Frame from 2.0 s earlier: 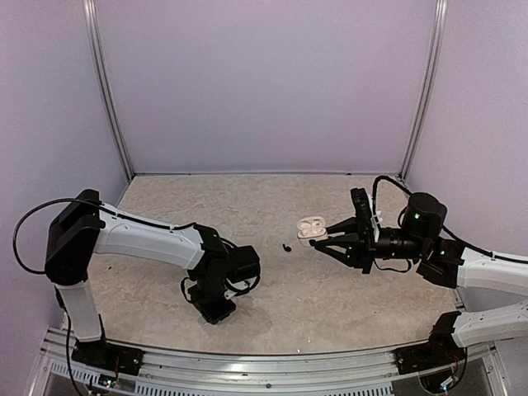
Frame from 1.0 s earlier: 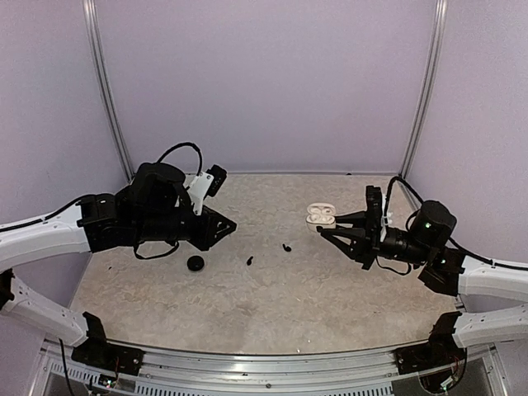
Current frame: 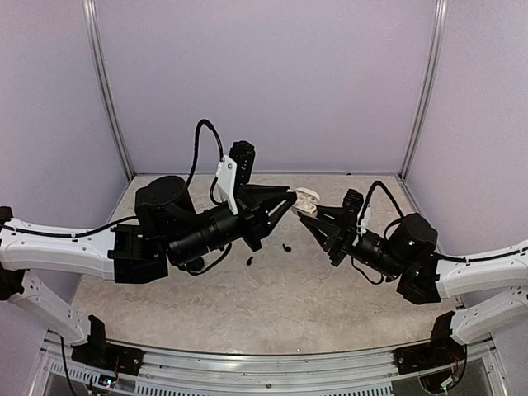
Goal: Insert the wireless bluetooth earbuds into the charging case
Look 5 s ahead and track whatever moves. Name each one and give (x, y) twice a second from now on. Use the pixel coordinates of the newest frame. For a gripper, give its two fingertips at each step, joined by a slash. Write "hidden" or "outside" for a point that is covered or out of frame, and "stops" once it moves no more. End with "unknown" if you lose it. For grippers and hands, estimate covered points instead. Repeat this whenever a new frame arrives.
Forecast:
white charging case: (305, 203) (305, 198) (304, 196) (305, 195) (308, 191) (309, 189) (309, 189) (312, 186) (310, 191) (298, 213) (284, 240)
white earbud: (292, 192) hidden hidden hidden hidden hidden (309, 189) (308, 186) (302, 191) (290, 215) (277, 243)
robot's left gripper: (289, 191)/(294, 195) (297, 190)/(302, 194) (301, 189)/(306, 193) (303, 191)/(309, 194) (307, 187)/(312, 191) (306, 187)/(315, 192) (304, 187)/(320, 198) (301, 187)/(321, 200) (293, 191)/(320, 223) (259, 186)/(284, 228) (268, 219)/(280, 268)
robot's right gripper: (303, 218)/(308, 209) (299, 212)/(305, 204) (298, 212)/(304, 204) (297, 211)/(304, 202) (301, 207)/(308, 199) (302, 206)/(309, 198) (302, 205)/(310, 197) (305, 202)/(312, 195) (308, 201)/(315, 193) (300, 229)/(303, 218) (289, 256)/(288, 244)

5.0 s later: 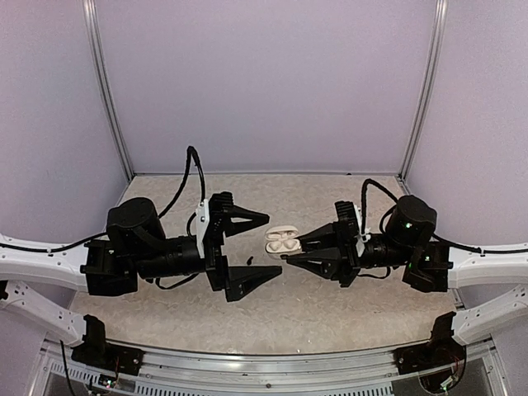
white charging case: (283, 243) (280, 245) (284, 247) (294, 240) (308, 226) (316, 222) (313, 231) stops
robot's left gripper: (268, 219)/(280, 269) (272, 227)/(280, 272) (275, 236)/(280, 271) (272, 225)/(283, 268) (221, 187)/(250, 201) (189, 203)/(219, 197) (177, 218)/(207, 207) (169, 238)/(196, 224) (176, 254)/(202, 243) (179, 266)/(203, 264) (186, 263)/(204, 263)
robot's right gripper: (289, 257)/(288, 245) (287, 261)/(285, 249) (289, 256)/(288, 245) (299, 236)/(299, 228) (322, 206)/(326, 205) (317, 222)/(320, 222) (314, 232)/(319, 233) (321, 228)/(332, 229) (327, 209)/(342, 208) (328, 209)/(342, 207) (329, 207)/(341, 203)

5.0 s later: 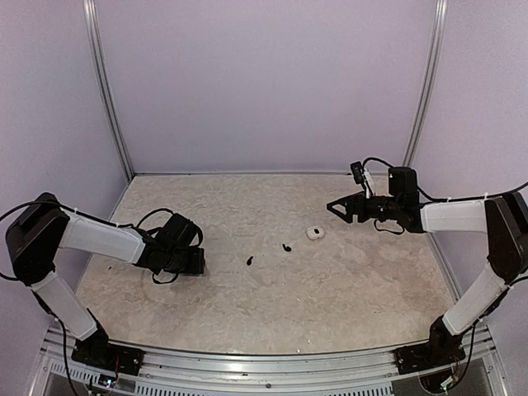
round black charging case: hidden (208, 263) (237, 264) (245, 283) (251, 304) (255, 313) (258, 316) (259, 316) (265, 307) (281, 277) (295, 256)
robot's left gripper: (186, 263)/(204, 263) (199, 263)/(214, 264) (230, 258)/(243, 261) (244, 283)/(250, 285) (250, 309)/(254, 310) (256, 315)/(260, 316) (259, 317)/(263, 317) (259, 319)/(263, 320) (260, 310)/(265, 315) (243, 224)/(249, 243) (274, 245)/(280, 268)
robot's right gripper: (329, 207)/(341, 202) (326, 210)/(338, 201) (318, 228)/(328, 205) (293, 275)/(297, 244) (285, 314)/(281, 283) (277, 328)/(271, 300) (269, 332)/(263, 307) (265, 328)/(261, 311) (264, 321)/(262, 310) (289, 274)/(289, 262) (296, 267)/(295, 257)

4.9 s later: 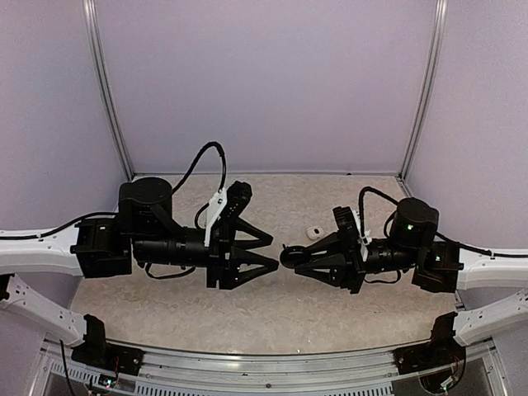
robot's left gripper: (271, 241)/(277, 265) (282, 247)/(287, 267) (286, 235)/(293, 252) (261, 212)/(269, 230) (293, 244)/(297, 262) (297, 257)/(299, 266) (297, 258)/(298, 267) (296, 257)/(298, 266) (296, 256)/(298, 265) (295, 246)/(299, 268) (282, 224)/(290, 250)

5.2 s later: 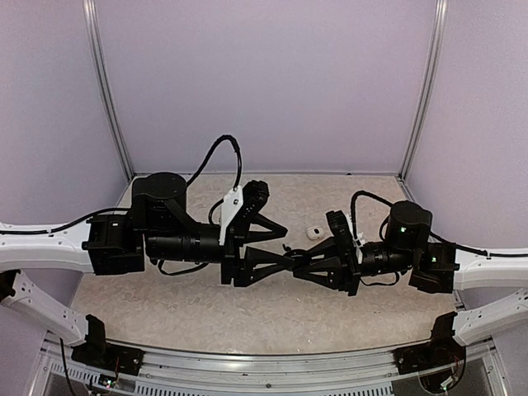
round black charging case: (296, 260) (297, 259) (297, 257) (297, 255) (306, 244) (321, 229) (333, 213) (338, 196) (344, 179) (348, 168) (354, 159)
robot's left gripper: (285, 232)/(292, 261) (288, 240)/(296, 268) (276, 213)/(286, 237) (277, 225)/(285, 251) (282, 225)/(290, 247) (246, 204)/(260, 217) (269, 225)/(285, 235) (287, 236)/(298, 249) (283, 244)/(291, 253) (289, 237)/(298, 248) (293, 246)/(297, 253)
robot's right gripper: (295, 271)/(294, 261) (295, 272)/(294, 263) (295, 272)/(294, 262) (297, 271)/(296, 262) (299, 268)/(298, 259) (312, 247)/(315, 241) (335, 227)/(338, 223) (339, 226)/(342, 222) (340, 194)/(342, 191) (348, 178)/(350, 178) (349, 169)/(351, 170)

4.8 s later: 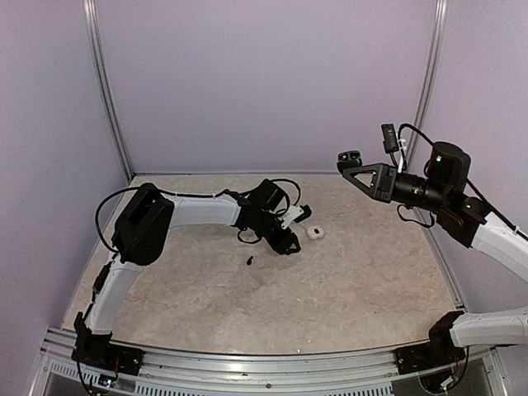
round black charging case: (350, 162) (360, 154) (359, 158) (358, 166) (356, 173) (356, 174) (355, 179) (358, 188) (362, 201) stops
robot's left gripper: (291, 242)/(299, 251) (290, 260)/(292, 263) (274, 287)/(275, 292) (250, 259)/(257, 281) (252, 275)/(260, 297) (250, 272)/(259, 289) (251, 265)/(261, 281) (248, 195)/(277, 213) (269, 255)/(280, 270) (265, 279)/(273, 289) (268, 283)/(273, 290)
robot's right gripper: (345, 173)/(347, 173) (356, 163)/(357, 165) (357, 157)/(357, 159) (355, 174)/(355, 176) (353, 182)/(354, 183) (353, 182)/(354, 184) (352, 187)/(353, 188) (354, 198)/(355, 197) (361, 212)/(362, 210) stops

